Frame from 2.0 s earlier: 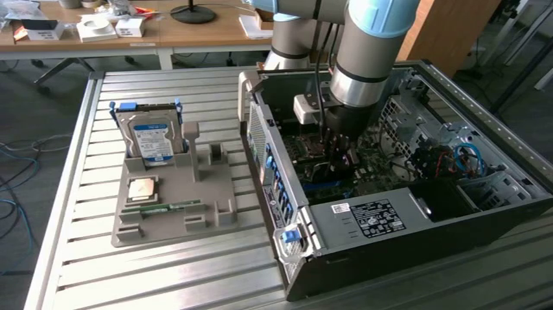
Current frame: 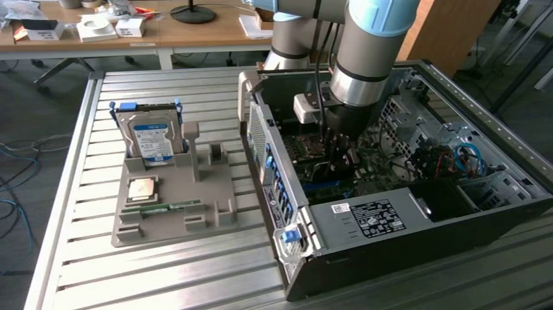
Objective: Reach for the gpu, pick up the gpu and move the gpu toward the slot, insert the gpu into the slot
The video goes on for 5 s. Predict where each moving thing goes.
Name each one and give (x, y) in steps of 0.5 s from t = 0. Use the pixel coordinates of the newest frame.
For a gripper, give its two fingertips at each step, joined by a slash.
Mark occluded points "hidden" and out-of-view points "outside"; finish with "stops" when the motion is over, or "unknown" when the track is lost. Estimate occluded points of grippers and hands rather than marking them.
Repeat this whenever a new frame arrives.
gripper: (327, 167)/(331, 174) (327, 167)/(331, 174) (327, 166)/(332, 175) (327, 165)/(332, 174) (328, 162)/(333, 171) (329, 158)/(334, 168) (330, 156)/(335, 165) (331, 154)/(336, 163) (332, 150)/(337, 160) (333, 146)/(339, 156) (334, 144)/(340, 154)

